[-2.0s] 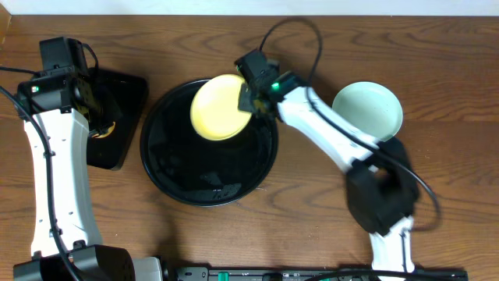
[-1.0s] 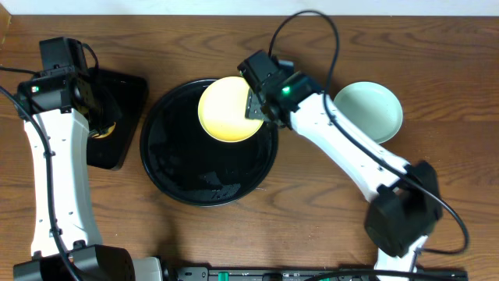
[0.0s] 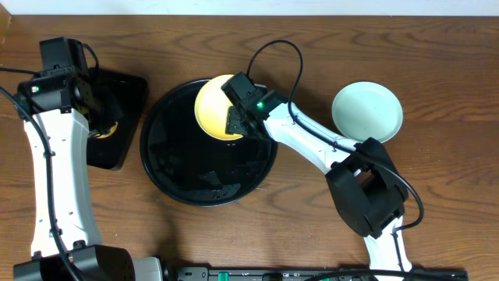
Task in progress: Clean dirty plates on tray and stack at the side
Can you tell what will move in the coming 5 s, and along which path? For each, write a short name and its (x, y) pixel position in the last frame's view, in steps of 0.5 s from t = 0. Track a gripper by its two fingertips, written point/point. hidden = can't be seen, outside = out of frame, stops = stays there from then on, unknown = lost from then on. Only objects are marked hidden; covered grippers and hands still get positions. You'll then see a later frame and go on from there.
yellow plate: (228, 107) (228, 107) (222, 106) (211, 120) (225, 113) (224, 115) (225, 111) (230, 100) (235, 92) (255, 90) (299, 96)
robot's right gripper: (233, 125)/(256, 129) (234, 127)/(255, 131) (241, 128)/(247, 130) (245, 124)/(245, 124) (258, 105)/(258, 105) (253, 101)/(253, 101) (249, 92)/(249, 92) (242, 81)/(242, 81) (251, 75)/(251, 75) (257, 74)/(257, 74) (329, 75)/(329, 75)

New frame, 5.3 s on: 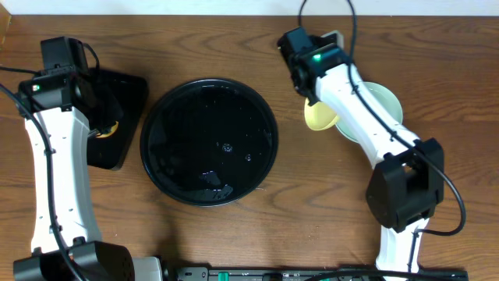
yellow plate: (326, 99) (358, 98) (368, 102) (352, 109) (345, 115) stops
pale green plate: (367, 112) (367, 112) (367, 112) (350, 113) (345, 117) stops
green and yellow sponge: (102, 125) (103, 124) (103, 124) (103, 124) (100, 124) (85, 126) (84, 131) (90, 139) (96, 145) stops
robot's left gripper: (99, 123)/(102, 122) (100, 122)/(103, 121) (100, 122)/(103, 121) (101, 123)/(103, 122) (101, 122)/(103, 121) (82, 119)/(84, 118) (87, 134)/(89, 132) (84, 146)/(106, 132) (82, 138)/(105, 123) (70, 126)/(102, 110) (67, 154)/(104, 137)
robot's right gripper: (354, 78)/(354, 78) (395, 91)/(395, 91) (402, 98)/(402, 98) (386, 116)/(386, 116) (363, 119)/(400, 125) (366, 106)/(406, 111) (334, 107)/(375, 104) (322, 111)/(362, 106) (326, 72)/(371, 68) (332, 62)/(380, 58) (332, 63)/(380, 58)

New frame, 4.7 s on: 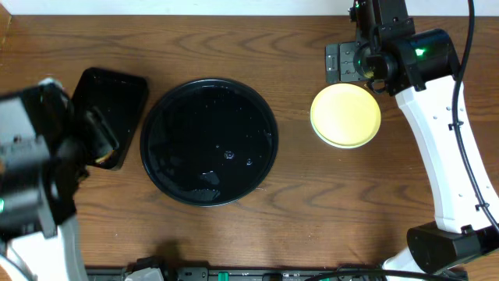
robot's left gripper: (69, 140)/(104, 124) (69, 157)/(106, 140) (75, 155)/(114, 138) (103, 150)/(144, 139) (85, 112)/(135, 114) (53, 98)/(114, 98) (33, 171)/(84, 152) (84, 174)/(118, 155) (101, 175)/(129, 156) (104, 166)/(131, 149) (107, 163)/(138, 148)

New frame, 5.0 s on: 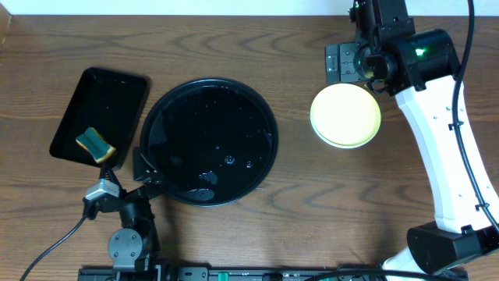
robot's left gripper: (106, 164)/(136, 148) (144, 159)/(180, 159) stops
robot's right gripper: (332, 63)/(380, 59) (332, 63)/(380, 59) (332, 63)/(380, 59) (332, 63)/(380, 59) (332, 63)/(380, 59) (332, 45)/(381, 41) (371, 6)/(432, 7) (392, 113)/(445, 118) (383, 151)/(422, 161) (374, 154)/(411, 161) (367, 159)/(410, 158)

